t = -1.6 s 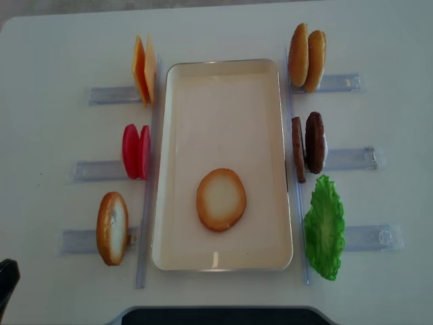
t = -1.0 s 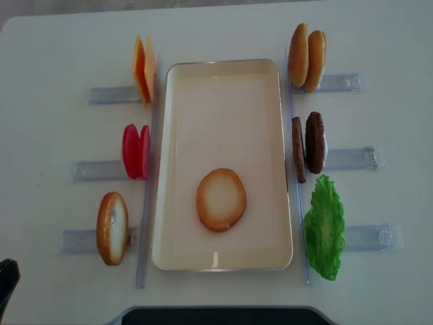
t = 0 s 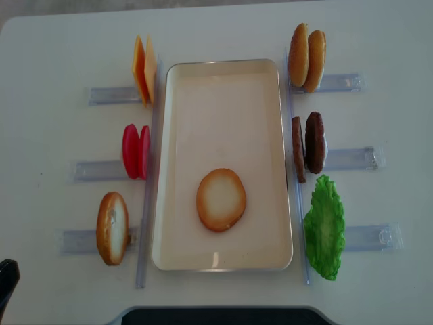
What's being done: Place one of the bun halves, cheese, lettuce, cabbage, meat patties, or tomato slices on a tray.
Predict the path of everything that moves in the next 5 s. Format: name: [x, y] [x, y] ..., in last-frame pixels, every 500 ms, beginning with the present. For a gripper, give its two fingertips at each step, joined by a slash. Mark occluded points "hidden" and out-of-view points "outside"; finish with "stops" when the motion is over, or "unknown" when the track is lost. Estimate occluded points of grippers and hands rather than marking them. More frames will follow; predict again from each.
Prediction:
left gripper: [9, 259]/[16, 261] [13, 260]/[19, 262] [17, 260]/[23, 263] [22, 261]/[28, 264] [32, 265]/[38, 267] stops
right gripper: outside outside outside outside outside outside outside [404, 183]/[423, 187] [347, 222]/[370, 218] [324, 223]/[348, 219] [313, 221]/[339, 218]

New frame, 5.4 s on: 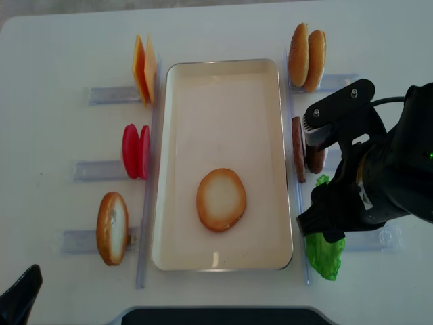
green lettuce leaf: [327, 224] [327, 224] [327, 224] [327, 225] [328, 226] [309, 215] [272, 203] [234, 189] [207, 198] [186, 208] [194, 201]
left gripper: [35, 265]/[40, 267] [35, 265]/[40, 267] [35, 265]/[40, 267] [35, 265]/[40, 267] [35, 265]/[40, 267] [34, 265]/[39, 267] [33, 264]/[38, 266] [30, 264]/[36, 265] [27, 263]/[33, 265] stops
right gripper: [309, 221]/[336, 219] [307, 219]/[335, 218] [309, 218]/[334, 217] [318, 221]/[324, 221] [319, 223]/[325, 222] [301, 204]/[307, 203] [267, 192]/[272, 191] [236, 178]/[241, 179] [221, 178]/[225, 183] [198, 186]/[201, 191] [205, 179]/[207, 185]

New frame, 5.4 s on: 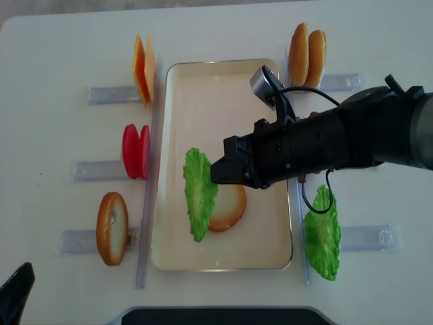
green lettuce leaf: [200, 194] [202, 194] [204, 193] [206, 193] [210, 194] [215, 192] [216, 193] [217, 195] [222, 199] stops
right gripper: [211, 173]/[213, 179] [212, 173]/[214, 179] [213, 172]/[215, 178] [215, 172]/[217, 178] [223, 172]/[225, 178] [229, 171]/[231, 177] [231, 172]/[233, 178] [229, 172]/[235, 179] [226, 175]/[245, 182] [235, 153]/[253, 161] [265, 140]/[280, 147]

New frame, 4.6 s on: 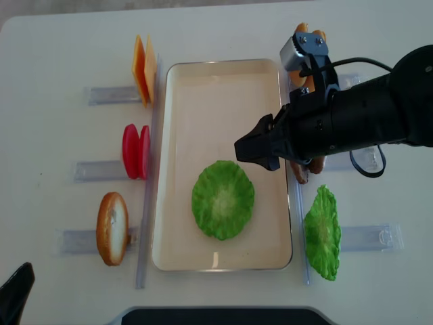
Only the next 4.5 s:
right gripper: [236, 150]/[254, 158] [268, 139]/[283, 146] outside outside outside outside outside outside outside outside

